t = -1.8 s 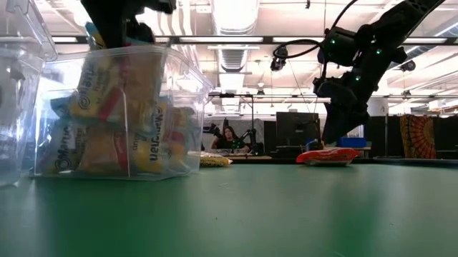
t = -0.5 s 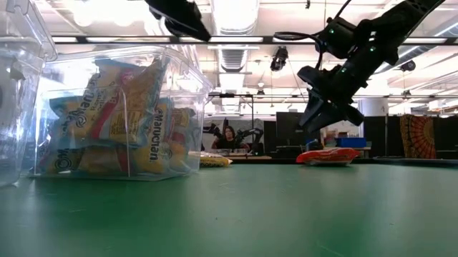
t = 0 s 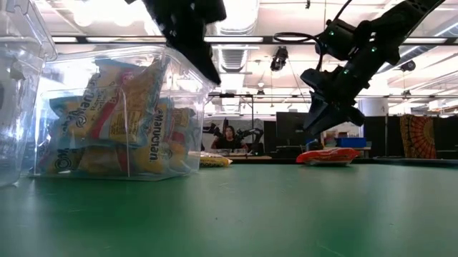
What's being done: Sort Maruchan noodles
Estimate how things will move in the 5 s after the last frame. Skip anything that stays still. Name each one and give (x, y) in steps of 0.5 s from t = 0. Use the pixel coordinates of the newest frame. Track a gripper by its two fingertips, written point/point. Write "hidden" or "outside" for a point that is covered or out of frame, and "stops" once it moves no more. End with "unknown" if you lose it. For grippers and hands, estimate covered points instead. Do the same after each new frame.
clear plastic bin of blue noodle packets: (120, 113) (92, 117) (80, 119) stops
blue and yellow noodle packet: (119, 101) (82, 106) (71, 108) stops
orange noodle packet: (328, 156) (328, 156) (328, 156) (328, 156) (321, 156) (304, 156) (296, 157) (288, 158) (286, 158) (286, 157) (267, 158)
robot's left gripper: (220, 82)/(218, 76) (179, 100)/(176, 97) (186, 73)/(184, 69) (223, 58)/(229, 49) (244, 25)/(249, 12) (242, 43)/(248, 31) (253, 57)/(259, 42) (251, 68)/(259, 51) (258, 95)/(267, 81) (264, 104)/(275, 91) (247, 122)/(259, 110)
robot's right gripper: (305, 129)/(312, 134) (306, 129)/(312, 134) (309, 132)/(317, 134) (326, 136)/(334, 138) (334, 155)/(342, 155) (317, 154)/(324, 157) (299, 148)/(307, 152) (275, 125)/(282, 132) (296, 137)/(303, 139) (300, 157)/(306, 158) (278, 144)/(283, 149)

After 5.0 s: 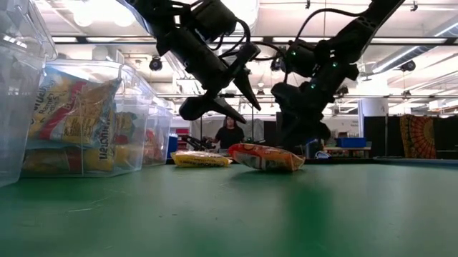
orange noodle packet: (267, 158) (269, 155) (272, 152) (277, 148) (282, 144) (284, 144) (285, 144) (270, 133) (251, 119) (238, 104) (244, 91)
robot's left gripper: (247, 122)/(259, 110) (245, 138)/(258, 127) (239, 164)/(253, 156) (234, 173)/(248, 166) (236, 173)/(249, 166) (236, 177)/(249, 170) (244, 174)/(256, 167) (251, 144)/(261, 136) (217, 105)/(227, 99) (195, 84)/(204, 79) (218, 63)/(223, 52)
robot's right gripper: (278, 144)/(283, 149) (261, 125)/(266, 129) (265, 126)/(270, 130) (270, 109)/(274, 117) (292, 117)/(301, 131) (285, 123)/(296, 139) (285, 134)/(294, 146) (285, 135)/(291, 143) (267, 124)/(272, 131) (248, 95)/(251, 102) (253, 92)/(256, 98)

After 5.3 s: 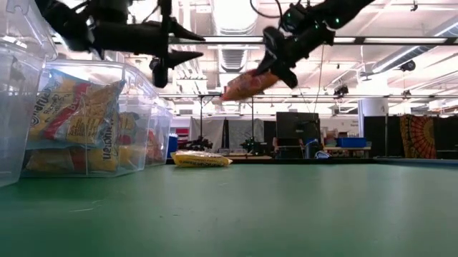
orange noodle packet: (249, 85) (246, 55) (243, 38) (243, 36) (242, 35) (239, 37) (223, 53) (204, 62) (178, 73) (144, 92) (136, 106)
robot's left gripper: (204, 54)/(206, 43) (205, 41)/(205, 28) (207, 56)/(209, 36) (236, 45)/(234, 21) (237, 44)/(234, 21) (235, 40)/(233, 27) (223, 53)/(222, 42) (200, 68)/(200, 59) (189, 72)/(192, 66) (144, 77)/(150, 74) (138, 103)/(146, 99)
robot's right gripper: (253, 76)/(256, 82) (246, 35)/(246, 44) (248, 30)/(248, 39) (248, 29)/(247, 39) (246, 25)/(245, 35) (249, 22)/(249, 33) (269, 36)/(271, 45) (269, 37)/(270, 46) (269, 40)/(271, 49) stops

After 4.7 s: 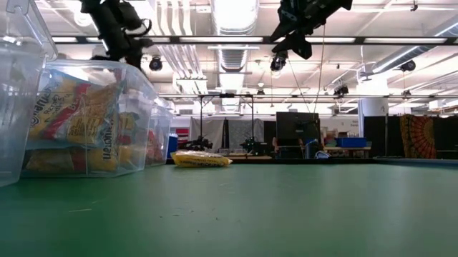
orange noodle packet: (131, 100) (139, 110) (147, 119) (154, 127) stops
yellow noodle packet: (201, 159) (201, 159) (201, 159) (201, 159) (201, 159) (201, 159) (205, 158) (216, 157) (226, 155) (263, 152) (255, 152)
robot's left gripper: (133, 83)/(141, 80) (140, 112)/(149, 107) (148, 114)/(157, 109) (148, 114)/(160, 107) (155, 80)/(165, 73) (167, 60)/(177, 49) (164, 46)/(174, 34) (167, 41)/(177, 29) (176, 41)/(186, 27) (190, 45)/(202, 26) (198, 72)/(216, 56)
robot's right gripper: (270, 42)/(272, 51) (270, 42)/(272, 51) (272, 52)/(274, 60) (270, 52)/(273, 60) (248, 75)/(251, 83) (223, 116)/(226, 120) (210, 134)/(212, 135) (212, 157)/(214, 157) (243, 161)/(243, 164) (291, 169)/(289, 174) (273, 155)/(272, 162)

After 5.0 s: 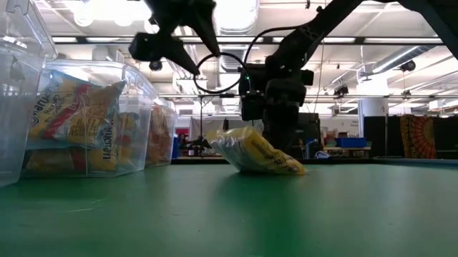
yellow noodle packet: (255, 152) (258, 150) (262, 150) (265, 149) (259, 145) (257, 143) (258, 123) (260, 90) (262, 57) (229, 21) hidden
robot's left gripper: (198, 72)/(216, 56) (214, 105)/(239, 90) (227, 141)/(252, 124) (228, 143)/(250, 128) (234, 141)/(255, 126) (236, 139)/(250, 130) (238, 139)/(250, 131) (249, 126)/(261, 118) (269, 70)/(280, 62) (219, 17)/(230, 11) outside
robot's right gripper: (273, 155)/(272, 162) (285, 167)/(285, 174) (287, 169)/(286, 175) (293, 167)/(290, 175) (285, 165)/(282, 173) (275, 164)/(272, 171) (275, 140)/(272, 147) (276, 112)/(275, 114) (290, 90)/(291, 90) (306, 108)/(308, 107) (315, 121)/(318, 120)

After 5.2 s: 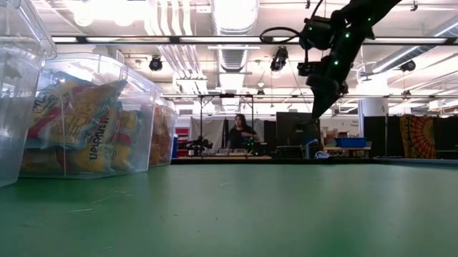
robot's right gripper: (313, 119)/(316, 118) (312, 117)/(315, 117) (308, 112)/(312, 113) (306, 69)/(308, 74) (319, 46)/(320, 54) (335, 48)/(336, 56) (323, 42)/(321, 52) (327, 62)/(326, 71) (337, 92)/(336, 100) (340, 111)/(340, 118) (344, 120)/(344, 125)

